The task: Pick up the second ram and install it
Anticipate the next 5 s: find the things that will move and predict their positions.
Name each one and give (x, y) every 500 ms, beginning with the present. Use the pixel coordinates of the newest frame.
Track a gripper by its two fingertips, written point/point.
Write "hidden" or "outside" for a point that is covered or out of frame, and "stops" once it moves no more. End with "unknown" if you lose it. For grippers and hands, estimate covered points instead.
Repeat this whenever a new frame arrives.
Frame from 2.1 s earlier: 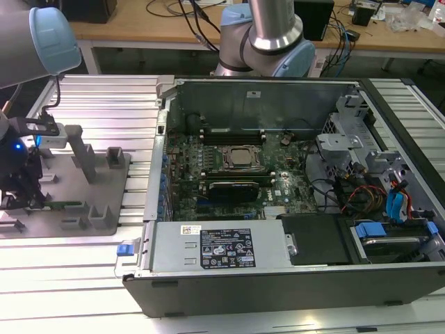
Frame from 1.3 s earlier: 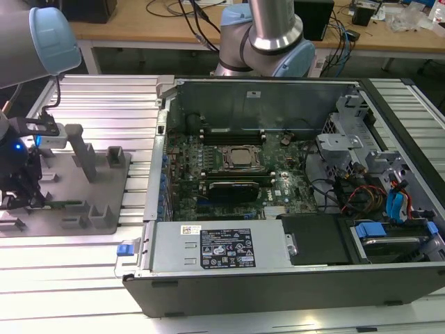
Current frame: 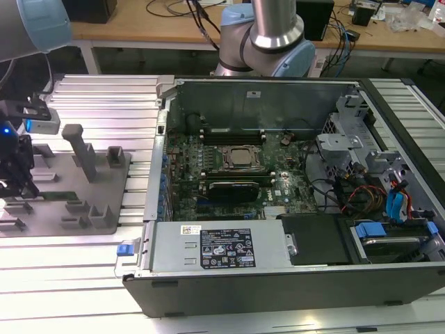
green RAM stick: (40, 197) (36, 191) (32, 186) (28, 179) (22, 171) (17, 165) (12, 158) (8, 146) (3, 134) (0, 119) (0, 104)
gripper: (28, 208)/(28, 208) (24, 204)/(24, 204) (20, 198)/(20, 198) (16, 192)/(16, 192) (10, 184)/(10, 184) (6, 179)/(6, 179) (1, 172)/(1, 172) outside outside outside outside

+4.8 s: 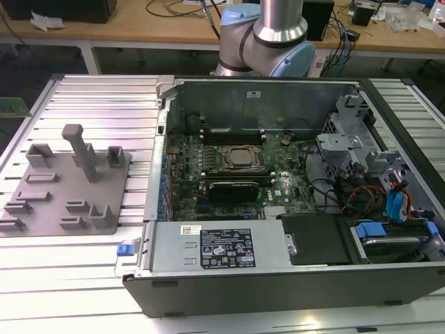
green RAM stick: (0, 108) (0, 100) (0, 100) (0, 100) (2, 100) (16, 100) (38, 100) (64, 101) (94, 101) (126, 102) (154, 102)
gripper: outside outside outside outside outside (14, 115)/(14, 115) (34, 114)/(34, 114) (57, 115)/(57, 115) (95, 115)/(95, 115) (125, 115)/(125, 115) (149, 116)/(149, 116)

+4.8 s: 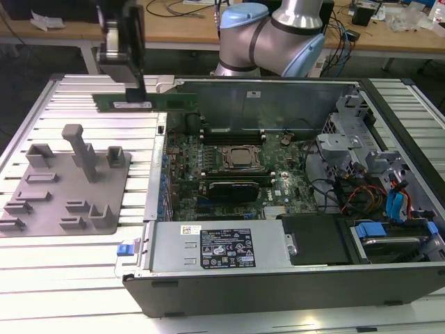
green RAM stick: (145, 102) (168, 103) (189, 104) (211, 106) (218, 111) (225, 117) (232, 122) (238, 128) (241, 131) (240, 131) (239, 134)
gripper: (141, 115)/(141, 115) (164, 116)/(164, 116) (185, 116)/(185, 116) (205, 119)/(205, 119) (221, 128)/(221, 128) (233, 136)/(233, 136) (234, 139)/(234, 139) (233, 139)/(233, 139) (232, 140)/(232, 140) (231, 141)/(231, 141) (230, 144)/(230, 144)

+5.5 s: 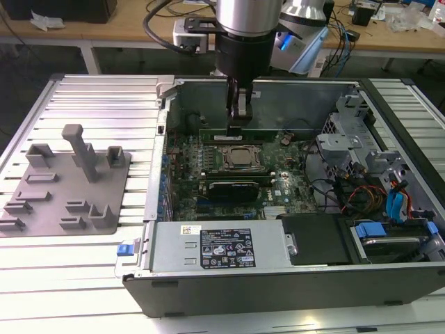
green RAM stick: (238, 136) (237, 138) (236, 140) (236, 141) (236, 142) (236, 142) (236, 143) (235, 144) (235, 146) (235, 149) (235, 154)
gripper: (230, 146)/(230, 146) (229, 148)/(229, 148) (228, 150)/(228, 150) (228, 150)/(228, 150) (228, 151)/(228, 151) (228, 151)/(228, 151) (228, 151)/(228, 151) (228, 152)/(228, 152) (227, 156)/(227, 156) (227, 158)/(227, 158) (227, 163)/(227, 163)

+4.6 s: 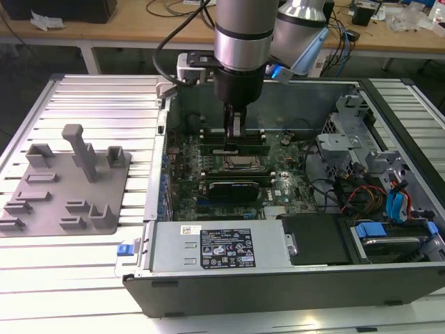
green RAM stick: (235, 150) (235, 155) (235, 158) (236, 159) (238, 161) (239, 162) (239, 163) (240, 165) stops
gripper: (227, 159)/(227, 159) (227, 163)/(227, 163) (228, 166)/(228, 166) (232, 168)/(232, 168) (232, 168)/(232, 168) (232, 169)/(232, 169) (232, 171)/(232, 171) (232, 174)/(232, 174) stops

